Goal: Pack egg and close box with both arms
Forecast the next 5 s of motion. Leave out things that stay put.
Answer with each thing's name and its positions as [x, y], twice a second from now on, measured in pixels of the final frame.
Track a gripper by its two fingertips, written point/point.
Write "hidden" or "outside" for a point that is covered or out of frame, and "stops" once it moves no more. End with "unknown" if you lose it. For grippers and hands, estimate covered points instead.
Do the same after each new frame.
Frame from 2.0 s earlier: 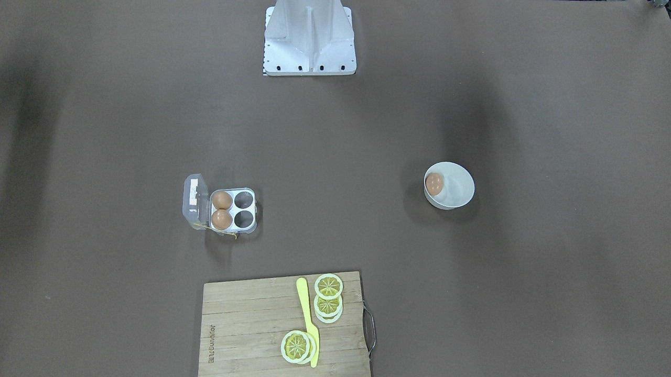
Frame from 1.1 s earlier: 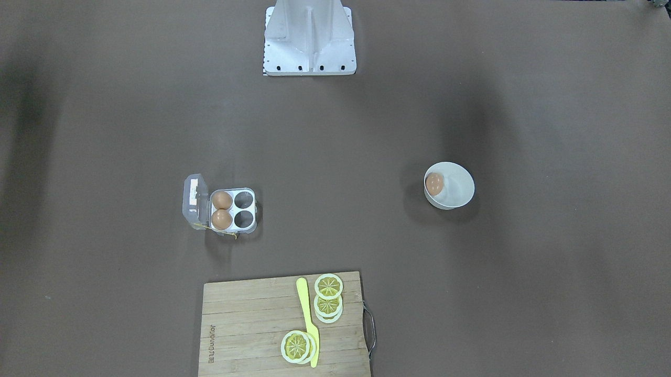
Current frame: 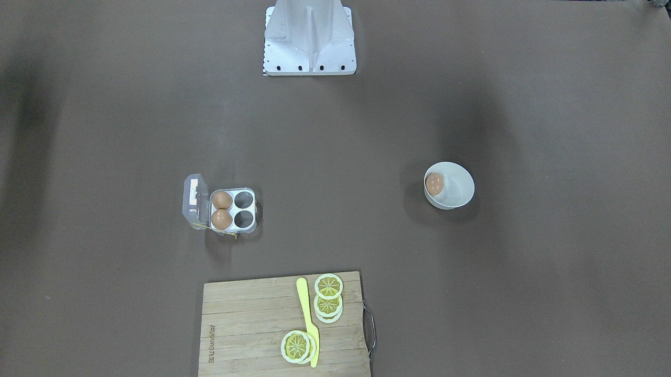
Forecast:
robot's left gripper: outside outside [654, 157]/[615, 156] [574, 162]/[536, 163] [518, 165]/[481, 167] [506, 168]/[467, 171] [508, 171]/[469, 171] [500, 179]/[462, 178] [478, 181]/[445, 178] [470, 186]/[442, 183] [463, 187]/[436, 183]

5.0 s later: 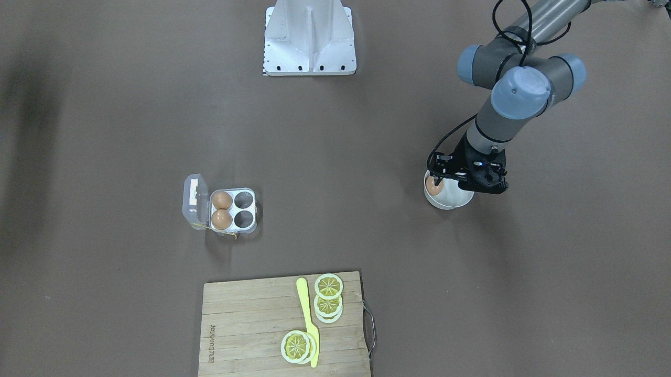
robot's left gripper: [463, 187]/[436, 184] [459, 184]/[432, 181] [455, 185]/[429, 181] [452, 186]/[425, 182] [451, 185]/[425, 182] stops

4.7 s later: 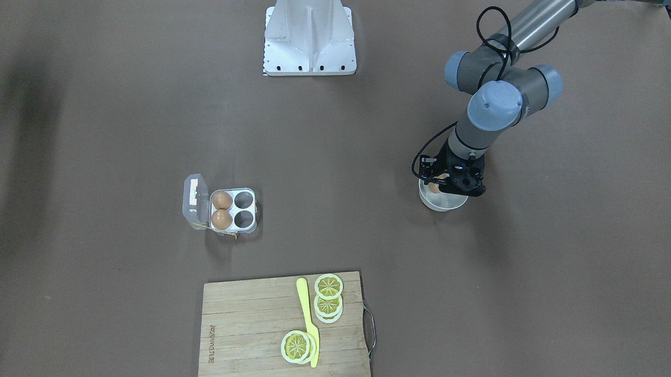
brown egg: [437, 183] [437, 183] [437, 182] [440, 182] [446, 181] [436, 179] [407, 178] [376, 179] [339, 186] [309, 193] [285, 201]
robot's left gripper: [447, 186]/[425, 183] [445, 186]/[423, 183] [443, 186]/[425, 184] [445, 186]/[428, 184] [455, 185]/[437, 182] [447, 182]/[428, 181] [416, 179]/[397, 180] [382, 178]/[364, 180] [347, 189]/[329, 191] [304, 200]/[285, 202] [283, 209]/[264, 210]

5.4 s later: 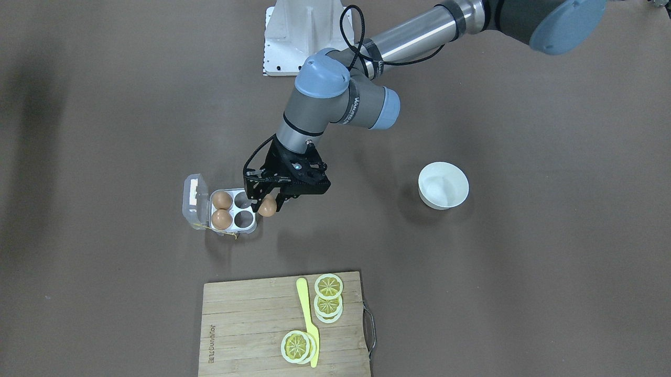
brown egg: [267, 206] [256, 204] [247, 203] [245, 202] stops
robot's left gripper: [273, 211]/[254, 212] [260, 209]/[240, 209] [252, 210]/[232, 209] [249, 209]/[229, 208] [248, 207]/[228, 206] [249, 207]/[229, 206] [248, 205]/[228, 205] [247, 205]/[227, 204] [247, 206]/[227, 205] [252, 203]/[220, 201] [254, 202]/[216, 199]

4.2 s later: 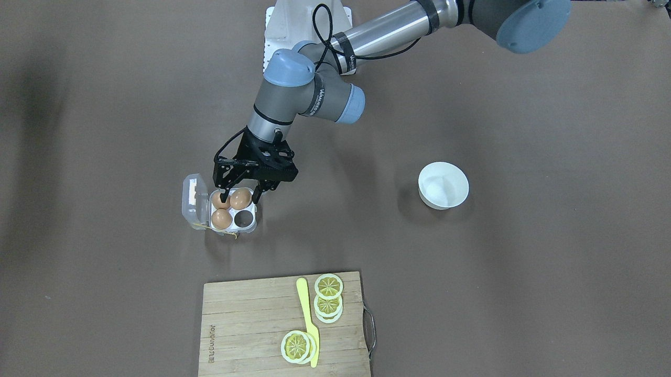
robot's left gripper: [249, 205]/[224, 204] [253, 201]/[215, 199] [276, 204]/[237, 202] [357, 185]/[317, 182] [411, 165]/[370, 162] [445, 163]/[404, 161] [454, 165]/[412, 163] [457, 167]/[416, 165] [464, 169]/[423, 168] [466, 169]/[425, 168] [482, 170]/[441, 170]
robot's right gripper: outside outside outside outside [20, 174]/outside [92, 205]/[92, 205] [137, 208]/[137, 208] [170, 206]/[170, 206] [202, 199]/[202, 199] [234, 195]/[234, 195] [250, 184]/[250, 184]

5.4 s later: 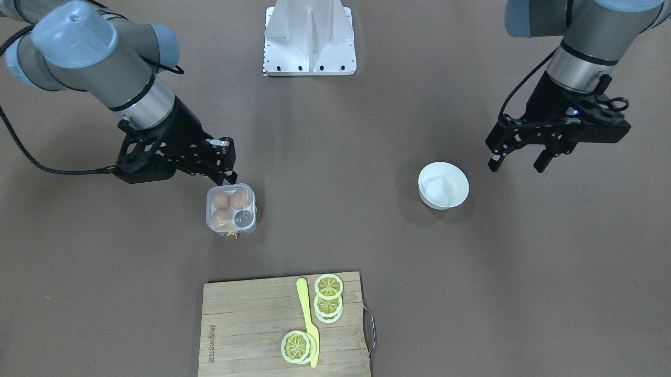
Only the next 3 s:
robot's left gripper: [534, 170]/[492, 170] [593, 168]/[547, 168] outside/[642, 158] outside outside stops
robot's right gripper: [233, 183]/[224, 184] [109, 208]/[60, 216] outside outside outside stops

